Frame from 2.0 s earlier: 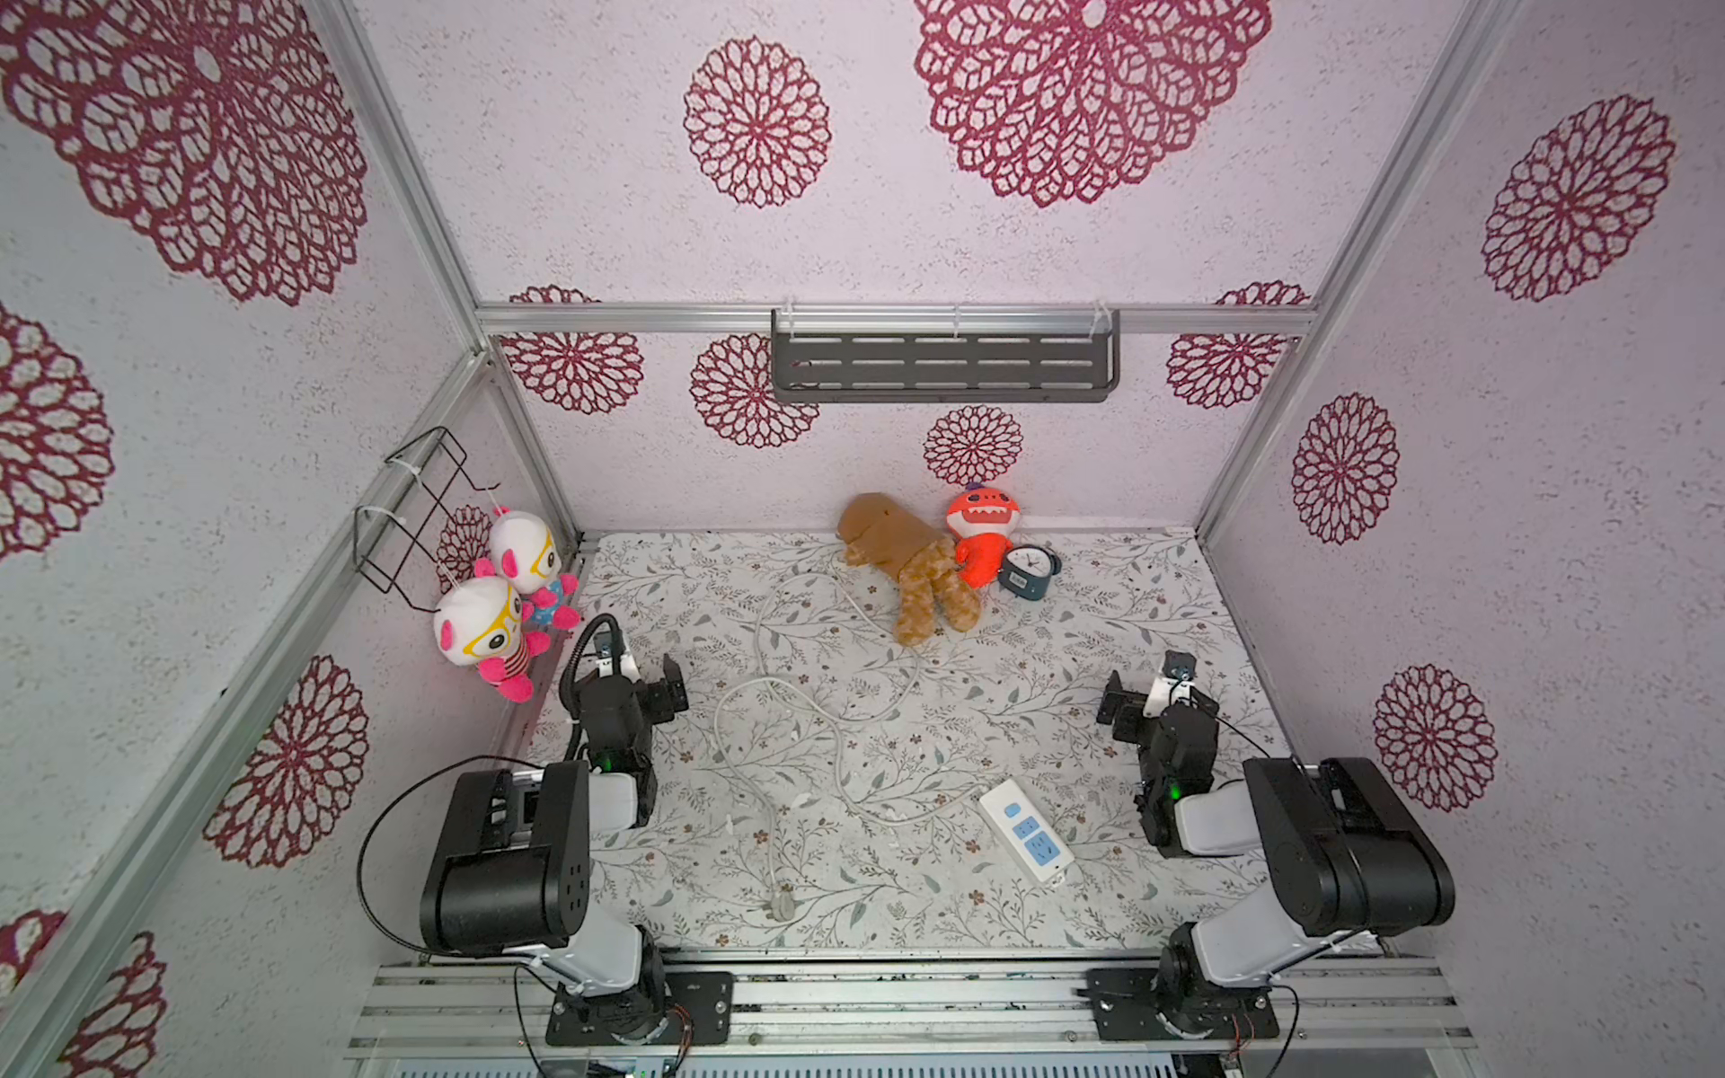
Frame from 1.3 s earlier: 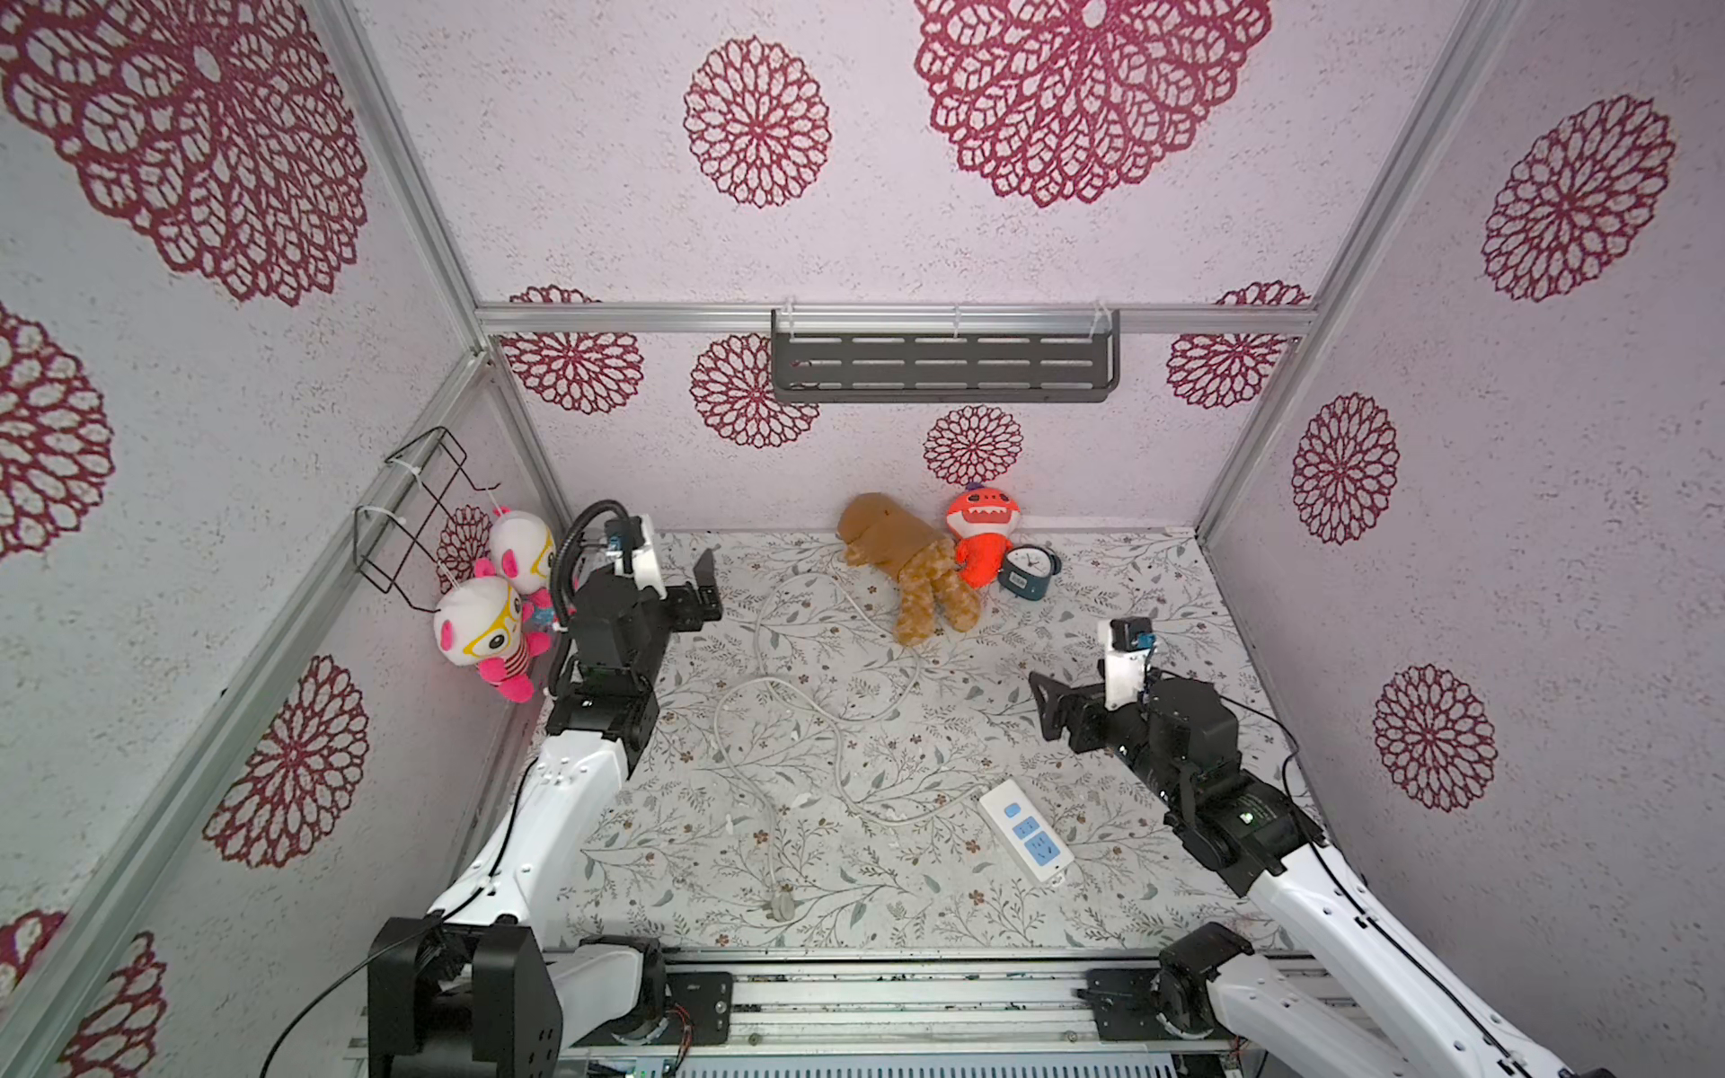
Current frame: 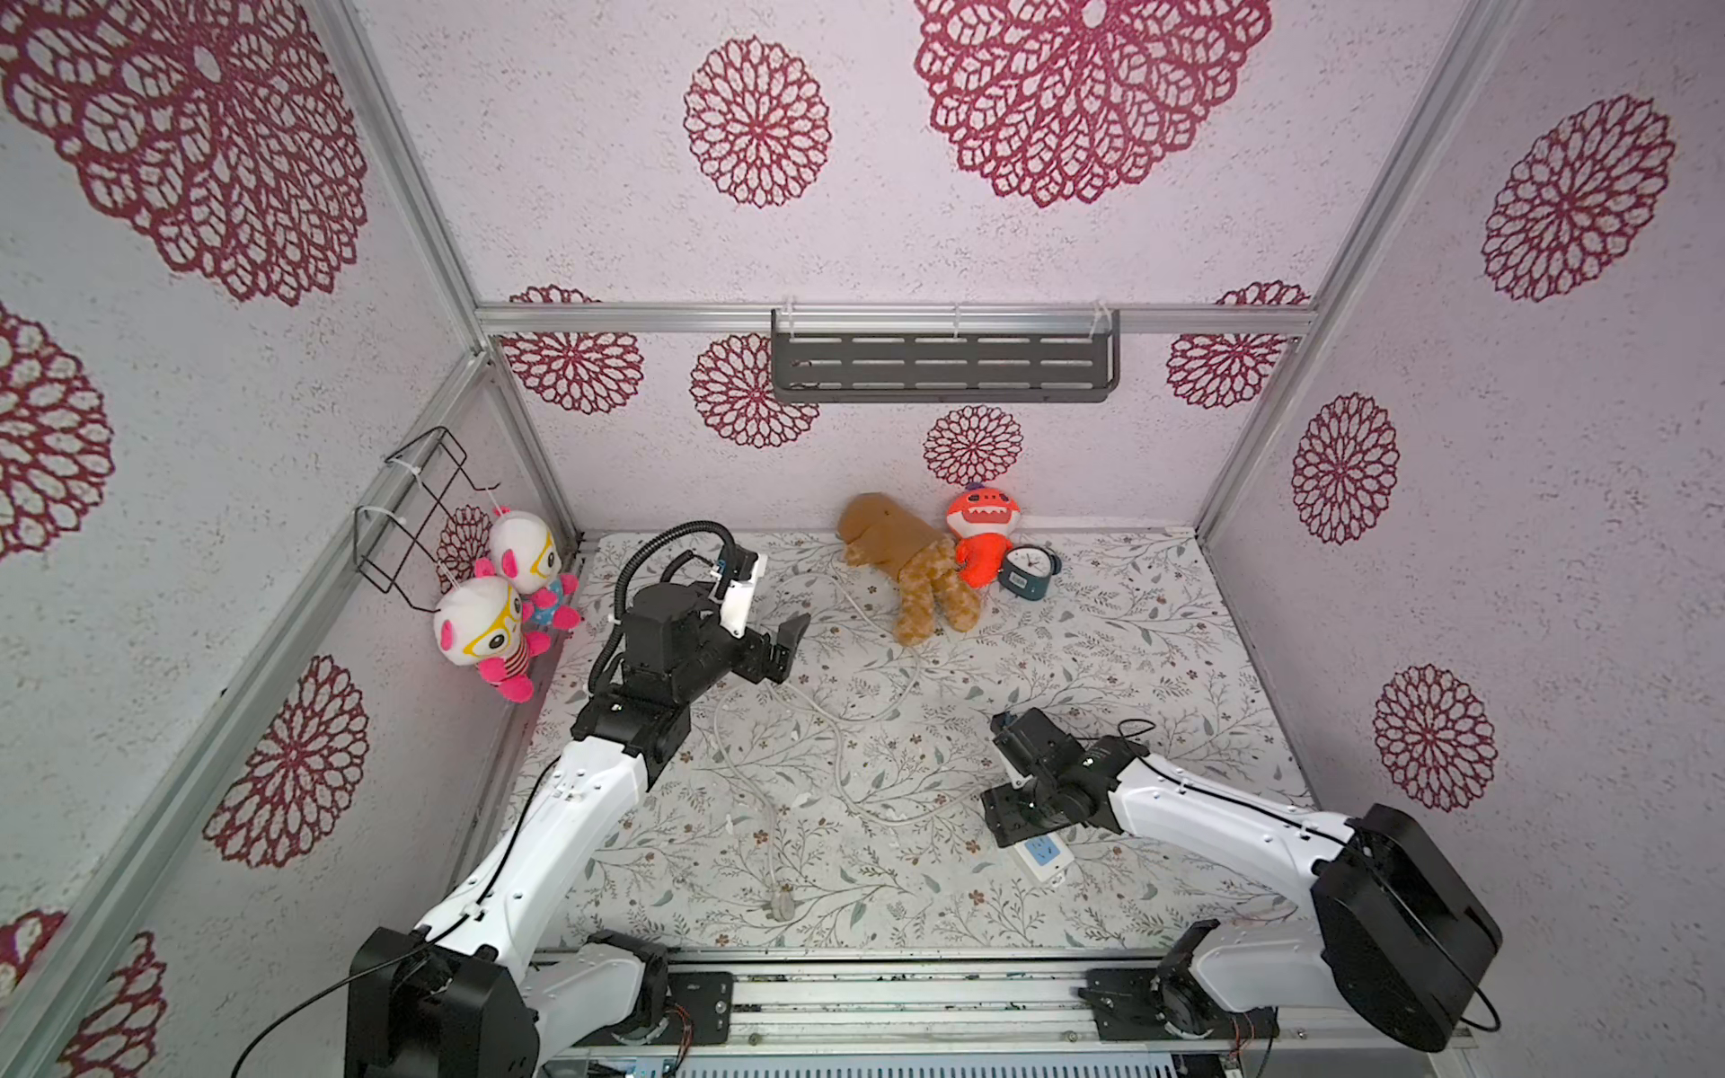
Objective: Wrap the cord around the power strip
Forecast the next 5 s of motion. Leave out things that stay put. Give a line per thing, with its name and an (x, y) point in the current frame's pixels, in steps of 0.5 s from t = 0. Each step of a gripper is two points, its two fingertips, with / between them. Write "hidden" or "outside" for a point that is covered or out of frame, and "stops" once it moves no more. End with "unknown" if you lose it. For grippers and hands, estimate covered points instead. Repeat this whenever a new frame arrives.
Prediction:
white power strip with blue sockets: (1024, 827) (946, 787) (913, 775) (911, 773) (911, 771) (924, 759) (968, 681) (1010, 614) (1041, 582) (1059, 549) (1096, 510)
white power cord: (844, 800) (817, 787) (804, 782) (803, 782) (803, 782) (805, 778) (821, 741) (837, 712) (850, 704) (859, 693) (892, 674)
robot's left gripper: (744, 589)/(807, 619) (731, 593)/(797, 621) (711, 611)/(780, 637) (710, 615)/(779, 641) (705, 621)/(776, 647) (708, 620)/(778, 644) (703, 568)/(775, 591) (827, 603)/(875, 664) (825, 618)/(871, 677) (859, 644)/(892, 687) (907, 644)/(910, 647)
robot's right gripper: (989, 823)/(1036, 809) (930, 798)/(963, 781) (883, 795)/(926, 755) (927, 823)/(967, 781) (918, 814)/(955, 776) (925, 813)/(950, 787) (973, 709)/(1003, 686) (1021, 634)/(1054, 605) (1045, 627)/(1080, 594) (1047, 612)/(1083, 579) (1069, 562)/(1110, 537)

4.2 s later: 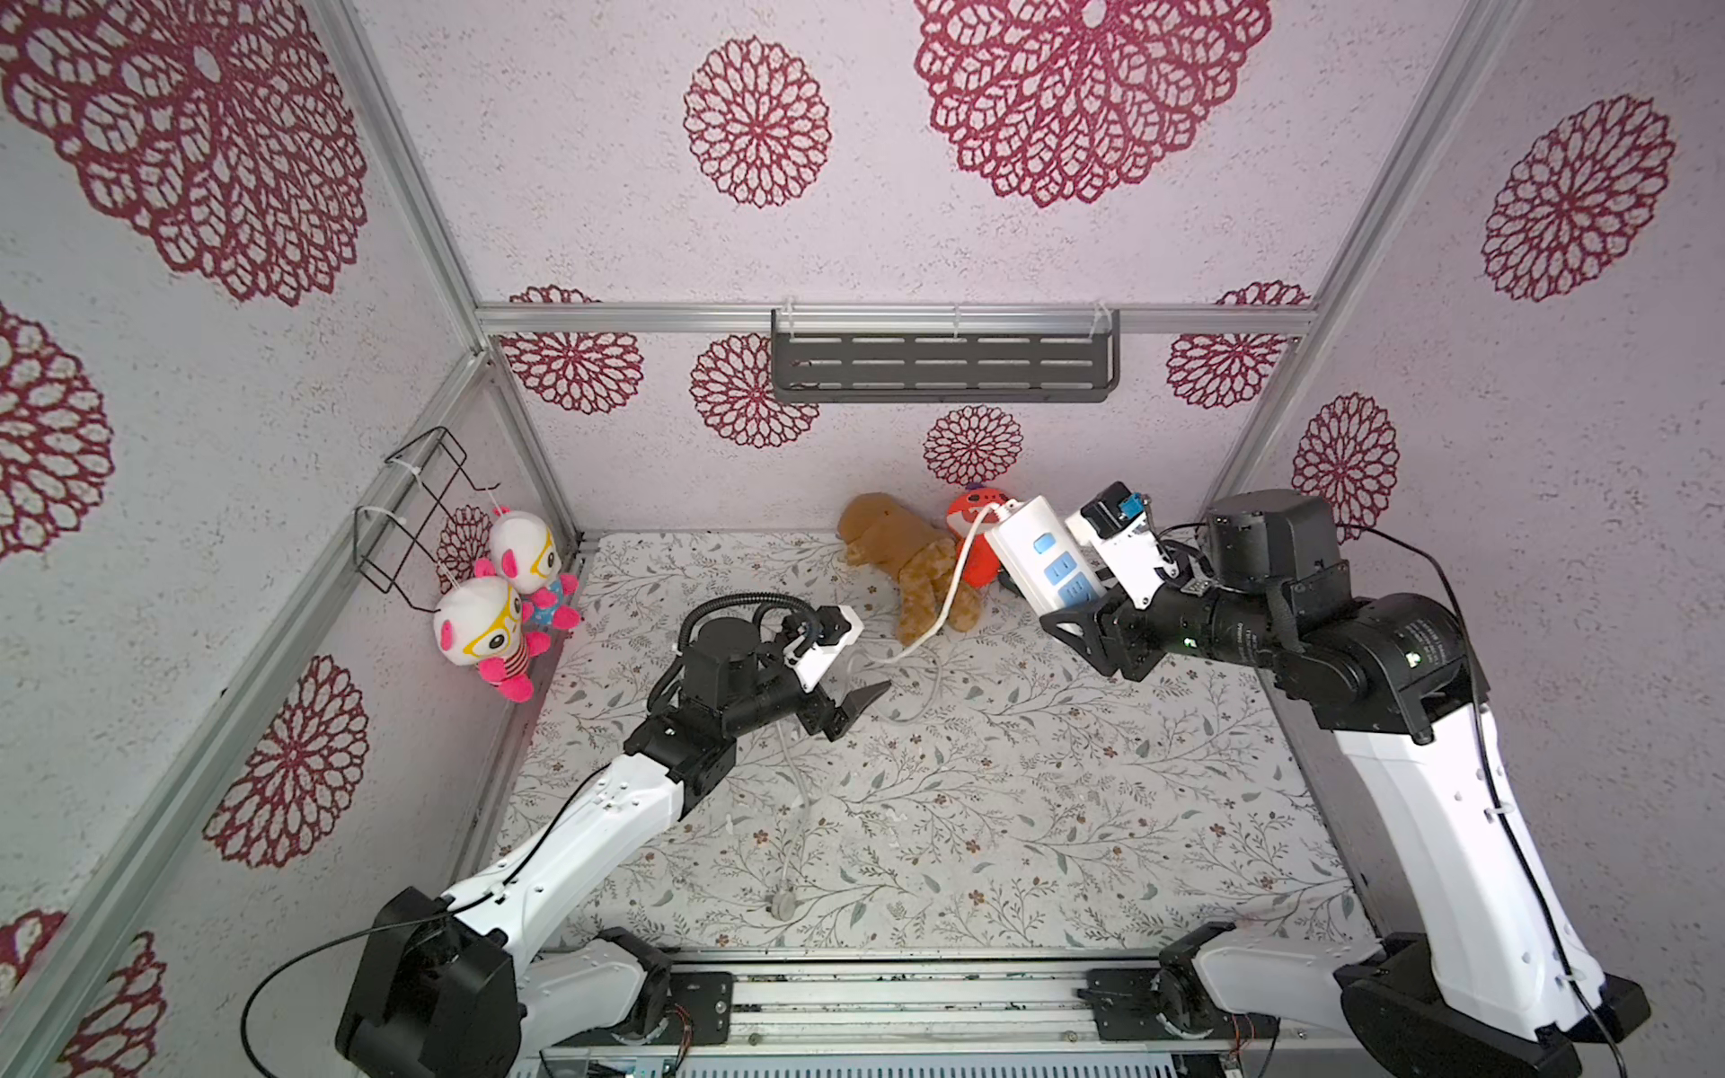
white power strip with blue sockets: (1054, 569) (1062, 536) (1118, 493) (1148, 527) (1098, 604) (1031, 681) (994, 709) (1004, 694) (1032, 668) (1048, 657) (1062, 644)
white power cord: (854, 701) (862, 687) (911, 666) (942, 690) (907, 708) (880, 690) (876, 674) (866, 685) (849, 703) (853, 697) (861, 693)
robot's left gripper: (847, 629)/(887, 684) (866, 642)/(892, 671) (934, 666)/(936, 669) (986, 691)/(987, 695) (987, 676)/(988, 680) (950, 608)/(952, 612) (941, 579)/(942, 583) (951, 616)/(952, 619) (937, 655)/(938, 658) (919, 628)/(921, 632) (907, 638)/(909, 641)
robot's right gripper: (1048, 621)/(1084, 587) (1052, 593)/(1090, 561) (1093, 540)/(1138, 524) (1127, 554)/(1173, 551) (1097, 628)/(1138, 618) (1014, 736)/(1038, 710) (990, 749)/(1006, 712) (991, 734)/(1008, 689) (1015, 711)/(1043, 669) (1025, 700)/(1057, 663) (1045, 678)/(1085, 649)

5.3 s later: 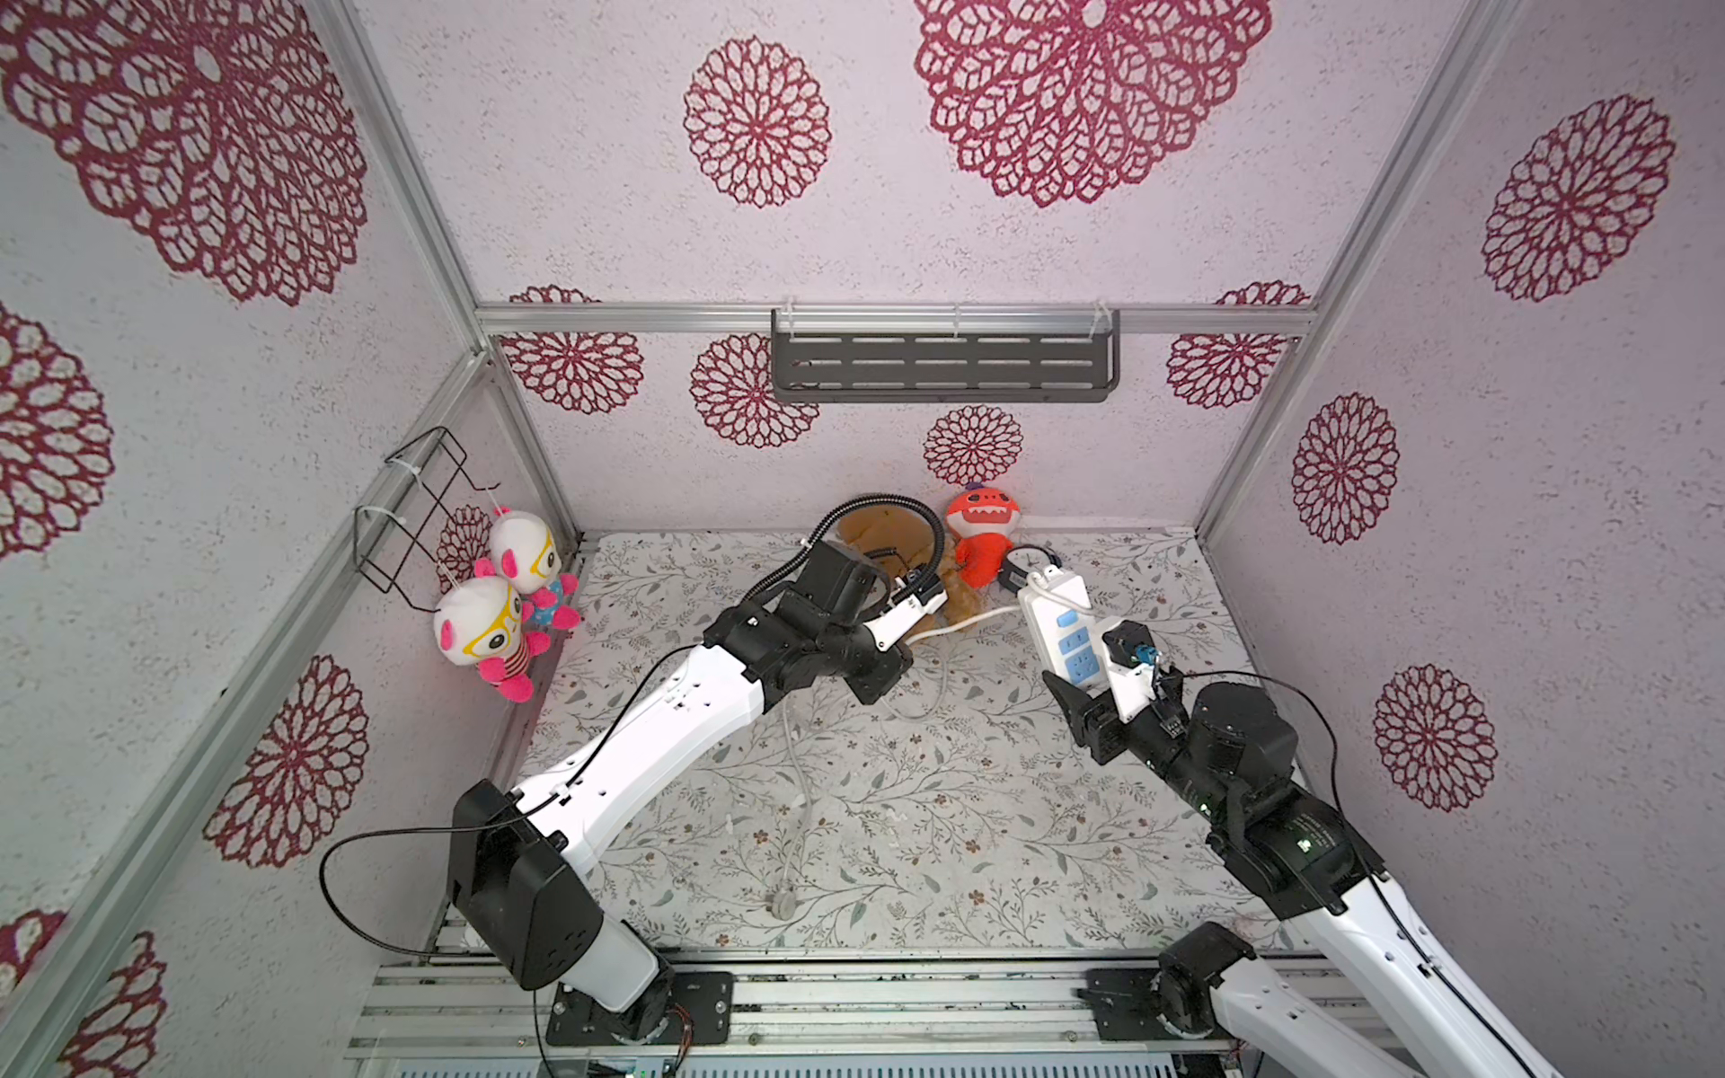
white power strip with blue sockets: (1067, 639) (1056, 649) (1043, 666) (1031, 709) (1018, 744) (1003, 748) (995, 754) (995, 749) (992, 745) (987, 743) (983, 733)
white power cord: (862, 693) (874, 714) (885, 736) (891, 752) (893, 763) (886, 754) (880, 751) (874, 743) (866, 737) (859, 733) (857, 726)
robot's left gripper: (902, 652)/(905, 656) (903, 671)/(906, 674) (919, 679)/(921, 684) (958, 686)/(958, 691) (972, 683)/(972, 688) (971, 668)/(970, 672) (981, 677)/(979, 689) (985, 680)/(984, 693) (980, 680)/(981, 697) (963, 675)/(970, 704) (959, 636)/(972, 686)
robot's right gripper: (1049, 673)/(1090, 646) (1053, 676)/(1095, 652) (1022, 705)/(1057, 677) (1006, 742)/(1033, 709) (1005, 777)/(1027, 738) (997, 786)/(1015, 745) (991, 791)/(1007, 746) (993, 788)/(1010, 742) (994, 780)/(1012, 734) stops

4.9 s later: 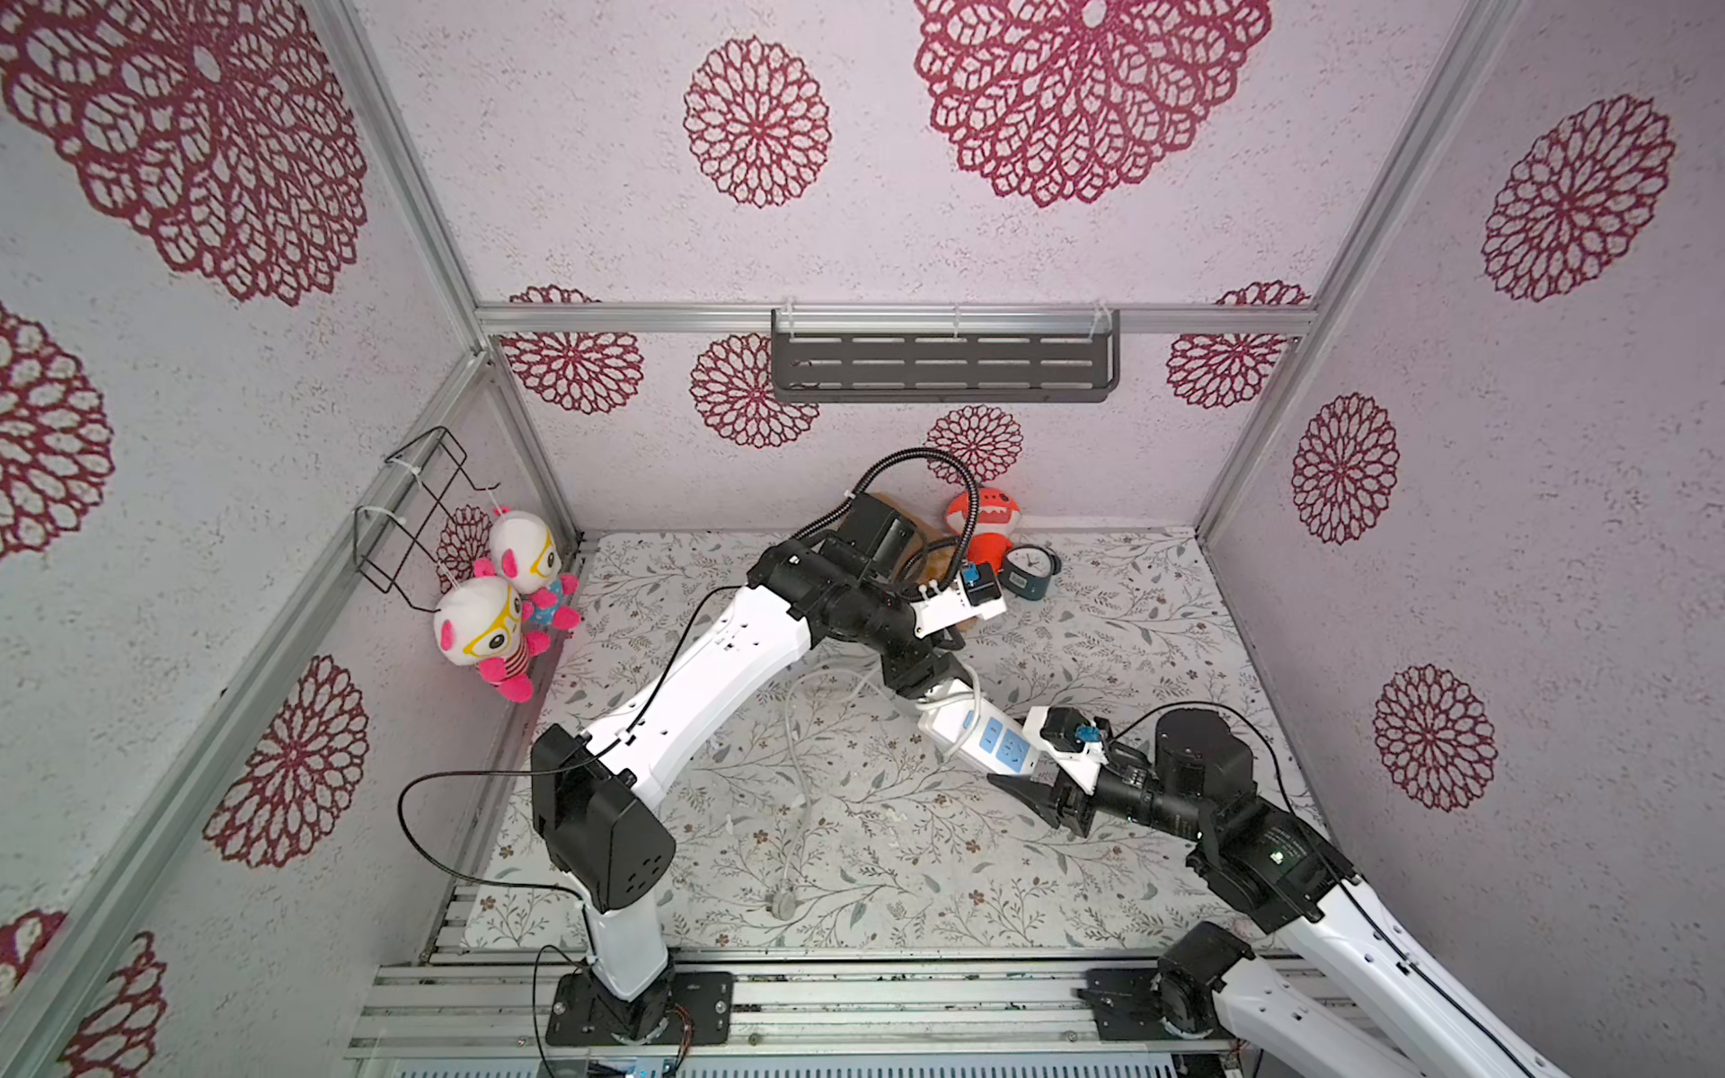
white power strip with blue sockets: (984, 736) (981, 720) (988, 713) (1012, 688) (1042, 652) (1060, 627) (1066, 623) (1047, 625) (1037, 621) (1049, 607) (1072, 600)
white power cord: (857, 728) (857, 720) (859, 720) (865, 715) (879, 709) (895, 711) (908, 720) (903, 725) (898, 717) (904, 711) (919, 717)
robot's left gripper: (963, 650)/(973, 691) (955, 625)/(966, 667) (952, 639)/(962, 675) (957, 664)/(970, 694) (948, 696)/(960, 715) (949, 713)/(958, 727) (962, 715)/(963, 718) (923, 708)/(952, 756) (898, 648)/(939, 696) (931, 674)/(933, 677) (963, 714)/(964, 718)
robot's right gripper: (989, 775)/(1008, 728) (983, 761)/(1003, 715) (984, 756)/(1004, 709) (998, 726)/(1026, 682) (1024, 685)/(1063, 653) (1044, 654)/(1090, 632) (1049, 651)/(1095, 632) (1035, 657)/(1077, 632) (1026, 658)/(1065, 631) (1030, 648)/(1071, 622) (1071, 625)/(1116, 608)

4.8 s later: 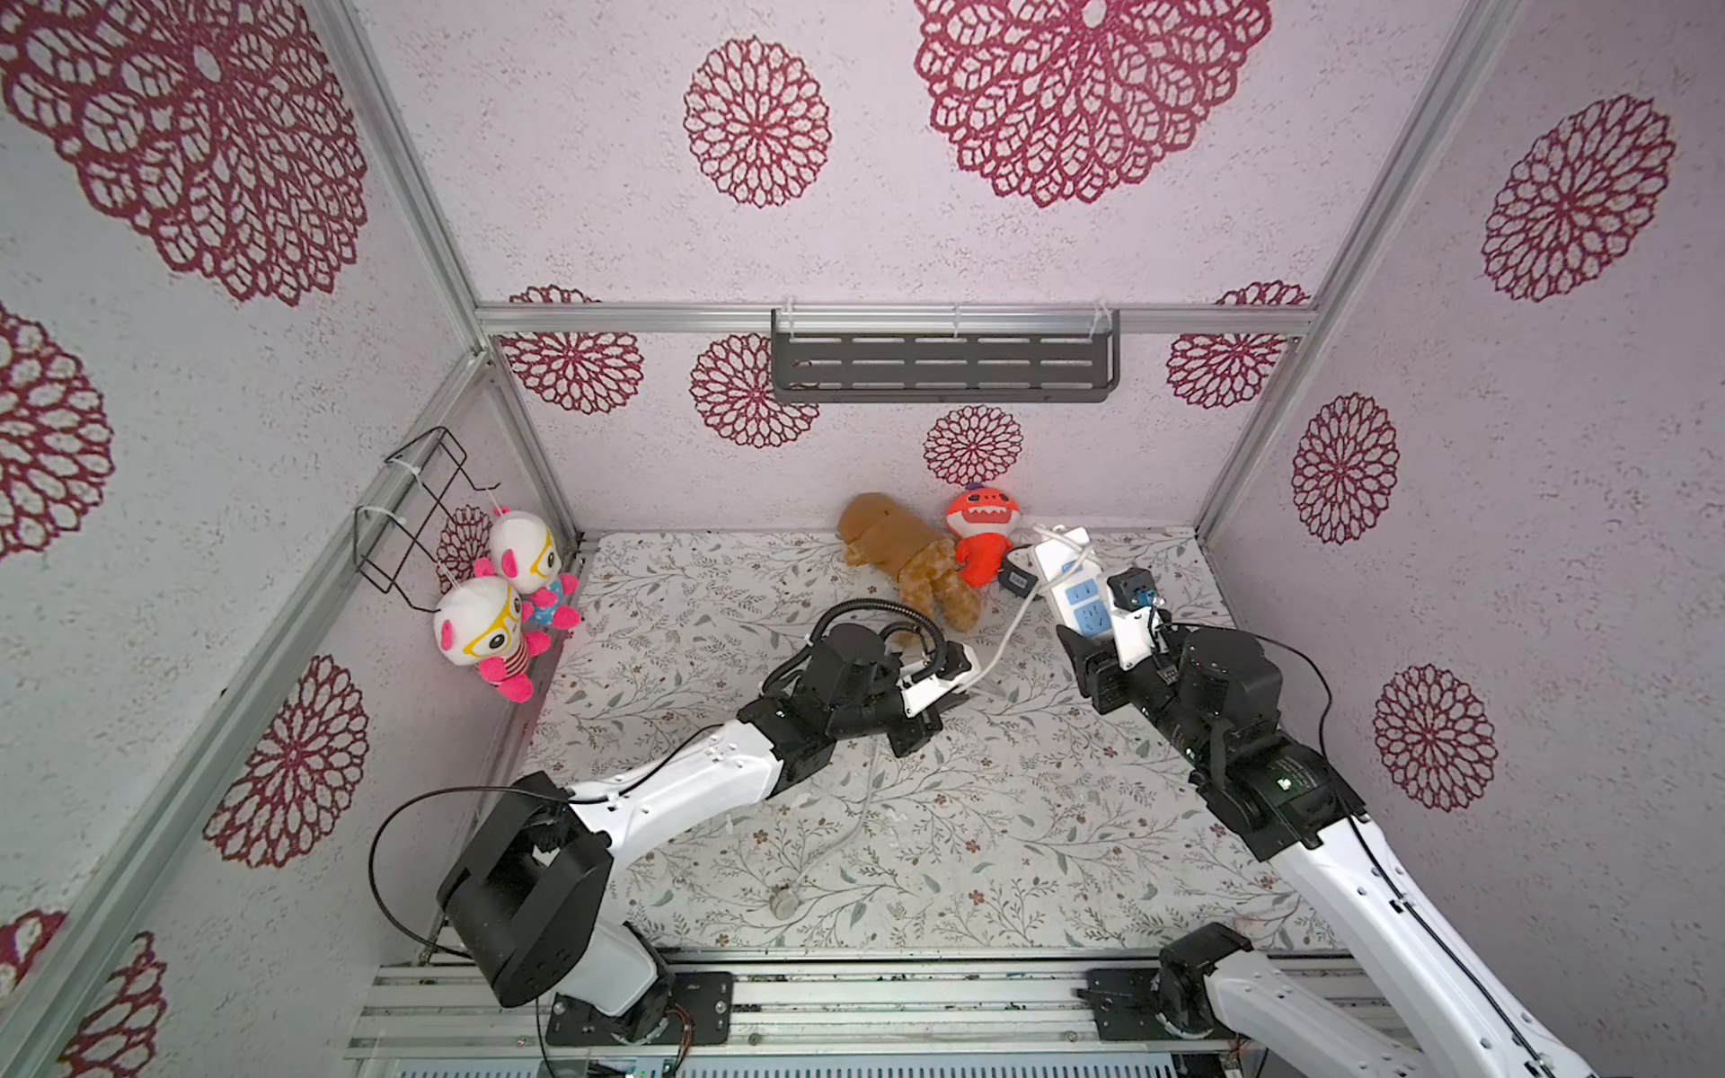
white power strip with blue sockets: (1075, 593) (1066, 611) (1047, 643) (1004, 700) (982, 719) (974, 715) (981, 706) (996, 672) (1010, 640) (1030, 626) (1049, 618)
white power cord: (919, 714) (919, 722) (912, 728) (890, 738) (880, 739) (879, 731) (876, 728) (894, 725) (910, 722) (932, 729) (949, 736)
robot's left gripper: (962, 695)/(964, 698) (958, 712)/(959, 717) (955, 680)/(956, 684) (962, 653)/(961, 658) (949, 642)/(948, 647) (951, 655)/(951, 660) (958, 655)/(959, 664) (961, 664)/(966, 686) (975, 682)/(981, 697) (996, 716)/(998, 719) (1022, 750)/(1023, 754)
robot's right gripper: (1063, 628)/(1108, 608) (1067, 639)/(1110, 621) (1041, 678)/(1078, 654) (994, 741)/(1018, 706) (974, 770)/(990, 728) (980, 761)/(997, 714) (988, 750)/(1008, 703) (992, 713)/(1018, 668) (1000, 679)/(1035, 641) (1022, 656)/(1064, 628) (1037, 655)/(1081, 633)

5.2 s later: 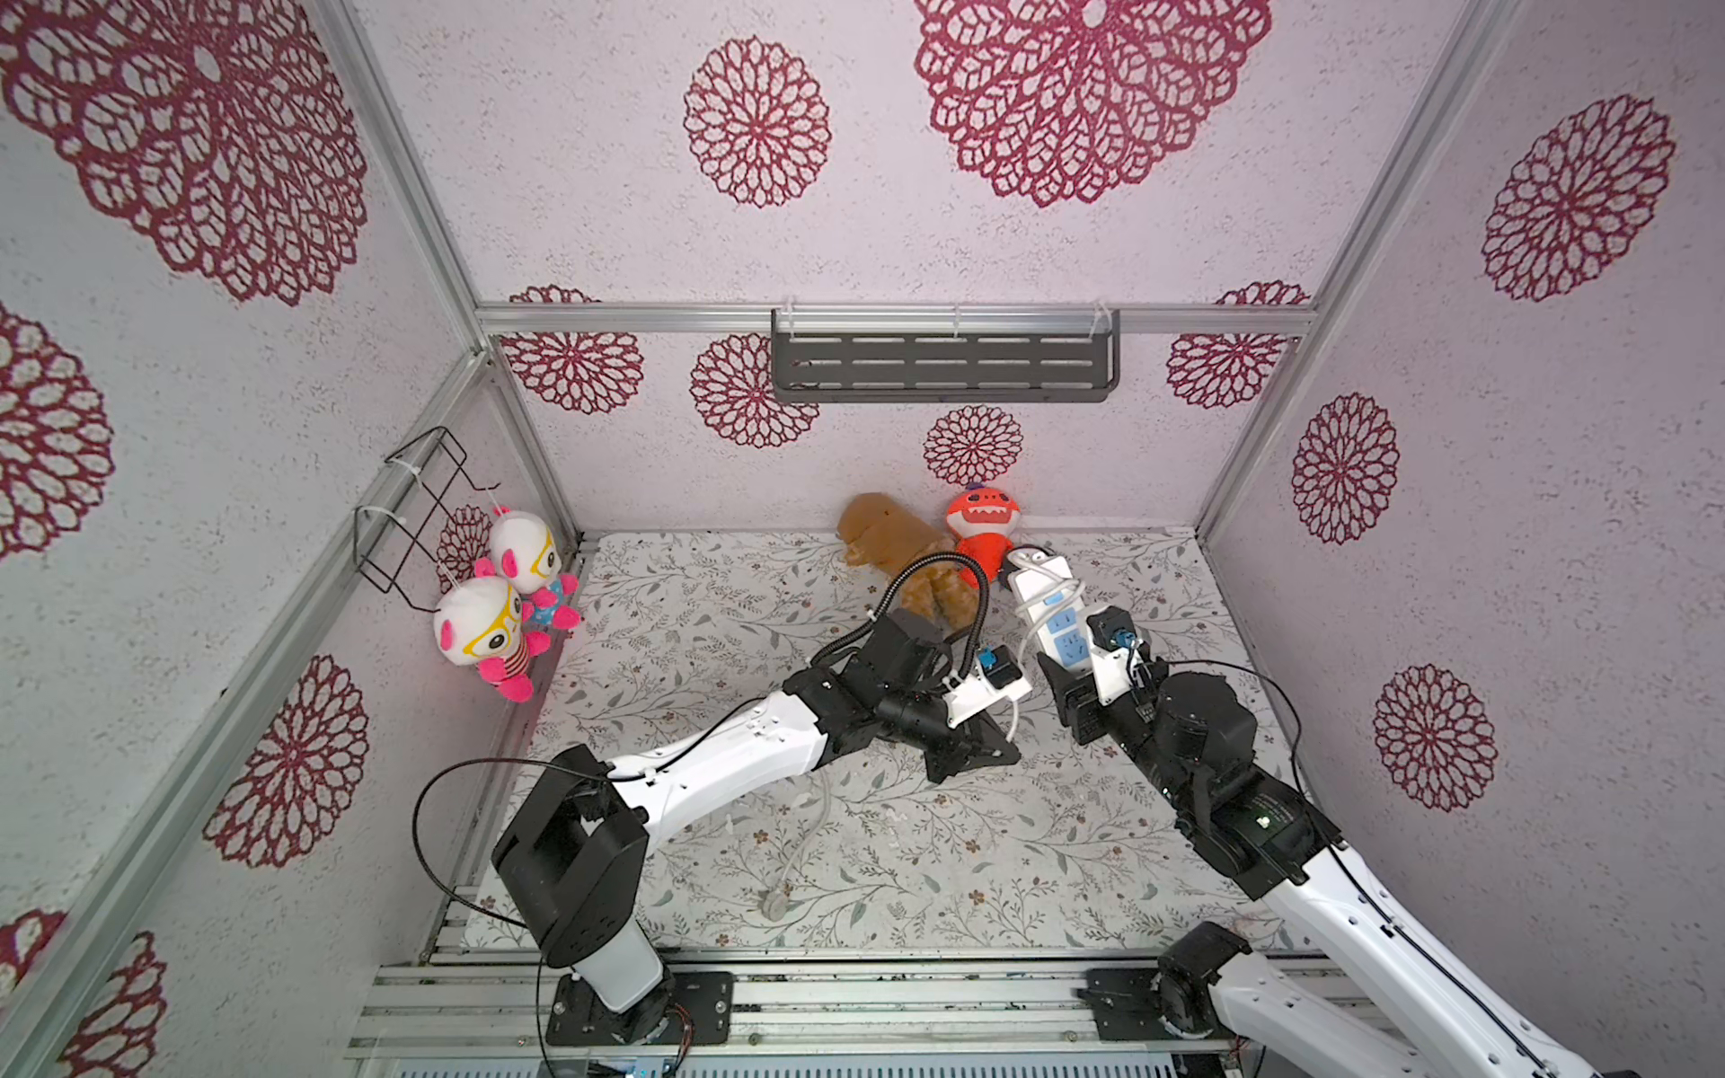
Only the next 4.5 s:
white power strip with blue sockets: (1057, 620) (1070, 608) (1076, 595) (1089, 593) (1075, 618) (1045, 661) (1011, 702) (982, 721) (986, 695) (1027, 638)
white power cord: (952, 738) (957, 741) (959, 741) (961, 741) (941, 742) (912, 745) (885, 744) (871, 729) (882, 694) (886, 695)
robot's left gripper: (1016, 756)/(1017, 761) (1013, 775)/(1017, 787) (1020, 773)/(1025, 788) (1011, 779)/(1013, 783) (997, 751)/(997, 756) (1016, 746)/(1015, 752) (985, 689)/(984, 695) (958, 657)/(958, 663) (923, 616)/(924, 621) (918, 681)/(919, 685)
robot's right gripper: (1044, 654)/(1089, 634) (1051, 641)/(1097, 622) (1050, 631)/(1096, 613) (1090, 618)/(1137, 606) (1062, 651)/(1103, 633) (1037, 684)/(1071, 662) (1004, 746)/(1027, 714) (980, 771)/(996, 731) (987, 747)/(998, 700) (1018, 676)/(1048, 639)

